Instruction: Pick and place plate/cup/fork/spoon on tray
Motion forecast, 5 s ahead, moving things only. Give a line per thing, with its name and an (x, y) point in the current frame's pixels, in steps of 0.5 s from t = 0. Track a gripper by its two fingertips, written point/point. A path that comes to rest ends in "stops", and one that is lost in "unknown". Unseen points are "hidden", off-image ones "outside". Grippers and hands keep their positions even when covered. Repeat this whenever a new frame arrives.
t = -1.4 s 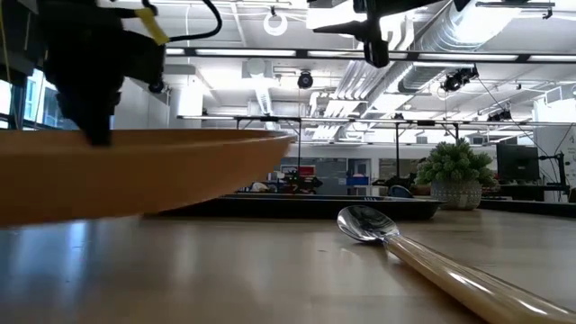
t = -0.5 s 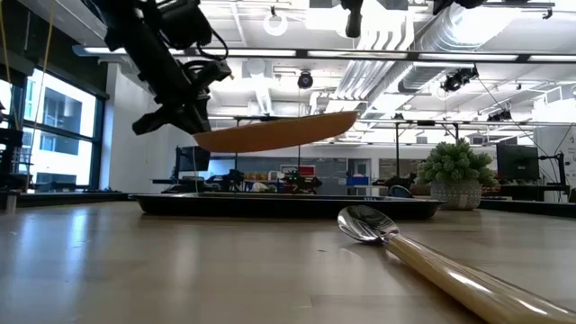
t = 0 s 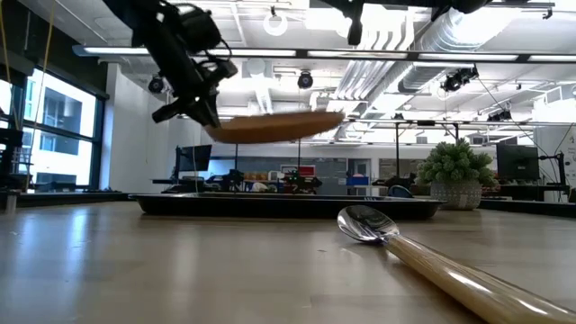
orange-brown plate: (275, 127) (278, 149) (281, 171) (284, 193) stops
robot's left gripper: (220, 132)/(220, 132) (235, 167)/(235, 167) (233, 186)/(233, 186) (228, 189)/(230, 189) (225, 186)/(228, 185) (223, 145)/(225, 143) (206, 77)/(208, 74) (190, 26)/(192, 21) (186, 19)/(188, 14) (185, 17)/(186, 12) (183, 19)/(183, 14)

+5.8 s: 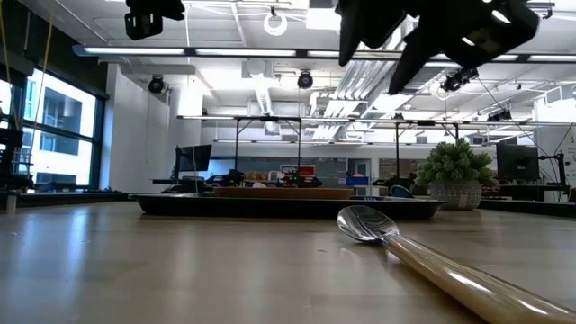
spoon with wooden handle: (455, 273) (455, 273) (455, 273) (455, 273) (455, 273) (462, 268) (467, 262) (470, 256) (463, 246) (429, 198) (404, 170)
robot's left gripper: (183, 20)/(183, 15) (183, 20)/(183, 15) (179, 32)/(179, 27) stops
robot's right gripper: (349, 56)/(392, 83) (349, 127)/(399, 153) (362, 184)/(419, 207) (376, 236)/(435, 253) (370, 239)/(429, 254) (383, 244)/(424, 252) (420, 251)/(429, 252) (417, 250)/(424, 250) (404, 231)/(405, 231) (366, 188)/(367, 188) (368, 124)/(368, 124)

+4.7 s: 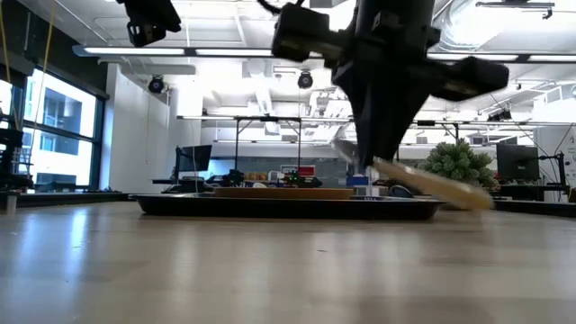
spoon with wooden handle: (416, 178) (396, 165) (377, 152) (364, 153) (365, 142) (363, 176) (364, 178) (361, 193) (363, 199) stops
robot's right gripper: (369, 164)/(369, 164) (381, 122)/(381, 122) (389, 139)/(389, 139) (359, 151)/(359, 151) (359, 142)/(359, 142) (358, 178)/(358, 178) (360, 181)/(360, 181) (359, 195)/(359, 195) (360, 203)/(360, 203) stops

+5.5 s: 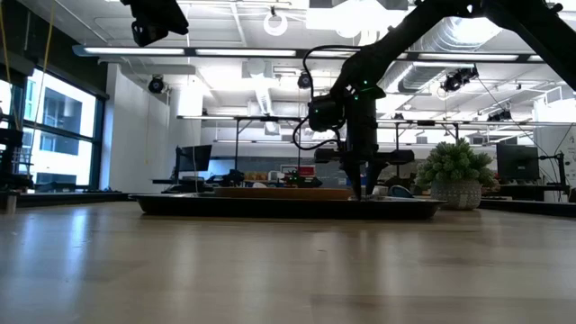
robot's left gripper: (187, 33)/(187, 29) (187, 33)/(187, 29) (187, 33)/(187, 29) (187, 33)/(187, 29) (178, 40)/(178, 36) (179, 40)/(179, 36) (181, 44)/(182, 40) (181, 45)/(183, 41) (182, 47)/(184, 43) (180, 51)/(187, 41) (180, 52)/(187, 40)
robot's right gripper: (359, 203)/(365, 204) (359, 203)/(365, 204) (367, 170)/(373, 169) (329, 96)/(334, 97) (353, 15)/(358, 18) (450, 17)/(456, 21) outside/(510, 6) outside outside outside outside

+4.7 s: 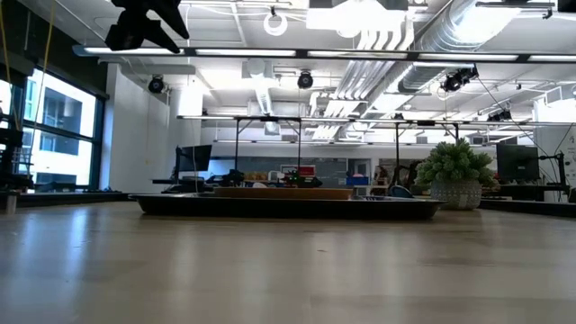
translucent purple cup: hidden hidden hidden (509, 45) (369, 33) (304, 56) (302, 102) (314, 131) (316, 131) stops
robot's right gripper: outside outside outside (512, 19)/(512, 19) outside (317, 31)/(317, 31) (318, 83)/(318, 83) (324, 106)/(324, 106) stops

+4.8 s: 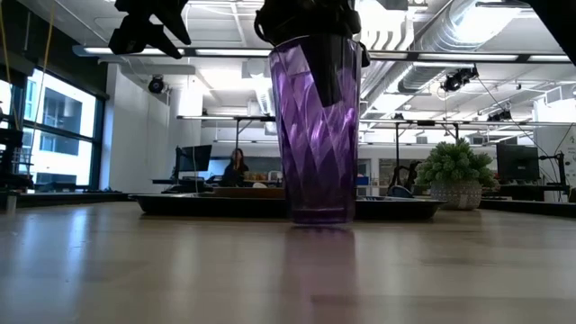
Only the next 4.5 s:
translucent purple cup: (319, 127) (317, 129) (315, 133) (308, 136) stops
robot's left gripper: (181, 57)/(189, 46) (181, 57)/(189, 46) (181, 57)/(189, 46) (181, 58)/(189, 46) (181, 56)/(188, 45) (181, 56)/(188, 45) (181, 56)/(188, 45) (188, 51)/(195, 39) (213, 20)/(219, 5) outside
robot's right gripper: (327, 103)/(327, 103) (327, 103)/(327, 103) (320, 102)/(322, 104) (316, 109)/(320, 112) (319, 104)/(328, 110) (323, 105)/(332, 111) (309, 58)/(319, 67) (315, 15)/(324, 26) outside outside

